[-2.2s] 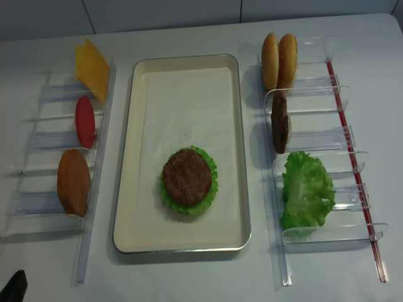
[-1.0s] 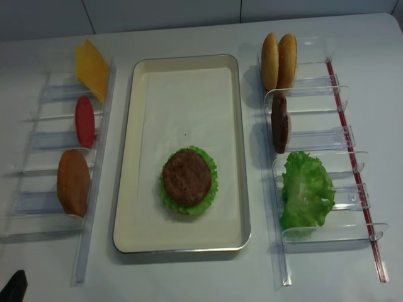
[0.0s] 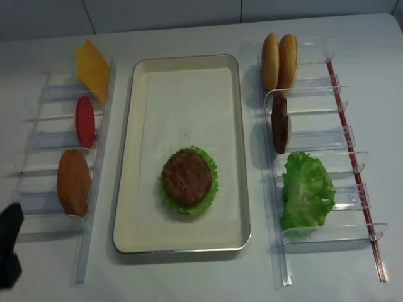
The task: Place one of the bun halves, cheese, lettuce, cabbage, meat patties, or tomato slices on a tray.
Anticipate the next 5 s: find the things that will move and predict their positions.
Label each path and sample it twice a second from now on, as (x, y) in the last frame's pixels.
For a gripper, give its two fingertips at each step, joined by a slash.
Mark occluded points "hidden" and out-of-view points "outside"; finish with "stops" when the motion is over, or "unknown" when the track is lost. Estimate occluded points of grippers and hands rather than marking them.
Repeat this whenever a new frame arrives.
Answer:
orange cheese slice: (94, 71) (94, 71) (94, 71) (94, 71) (94, 71) (94, 71) (95, 71) (95, 71) (96, 71) (96, 69) (85, 59)
left gripper: (17, 204)/(16, 255) (19, 103)/(32, 129) (42, 41)/(60, 57) (71, 30)/(84, 45) (93, 31)/(103, 48) (92, 50)/(107, 55) (91, 53)/(106, 55) (91, 56)/(105, 54) (94, 58)/(99, 55) (94, 56)/(98, 54) (82, 45)/(86, 43)

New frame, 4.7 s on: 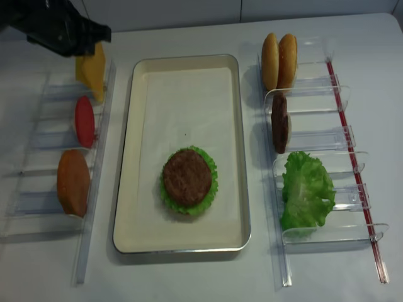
orange cheese slice: (94, 64) (78, 55) (70, 60) (74, 83) (99, 104) (125, 125) (153, 145) (176, 160) (185, 165) (189, 167) (191, 171)
left gripper: (92, 51)/(96, 48) (75, 40)/(79, 39) (64, 44)/(66, 45) (64, 71)/(63, 76) (88, 94)/(86, 98) (112, 116)/(111, 121) (142, 135)/(140, 140) (168, 147)/(166, 152) (178, 150)/(175, 156) (182, 153)/(179, 159) (183, 157)/(180, 162)

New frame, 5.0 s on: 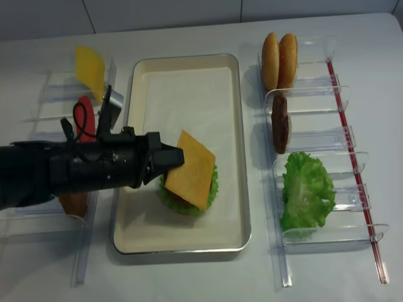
left gripper: (183, 157)/(180, 162) (180, 162)/(177, 168) (178, 157)/(171, 167) (183, 154)/(163, 166) (175, 145)/(155, 152) (137, 123)/(116, 130) (77, 105)/(55, 117) (28, 125)/(16, 163) (13, 207)/(4, 246) (11, 272)/(5, 300) (18, 283)/(18, 296)

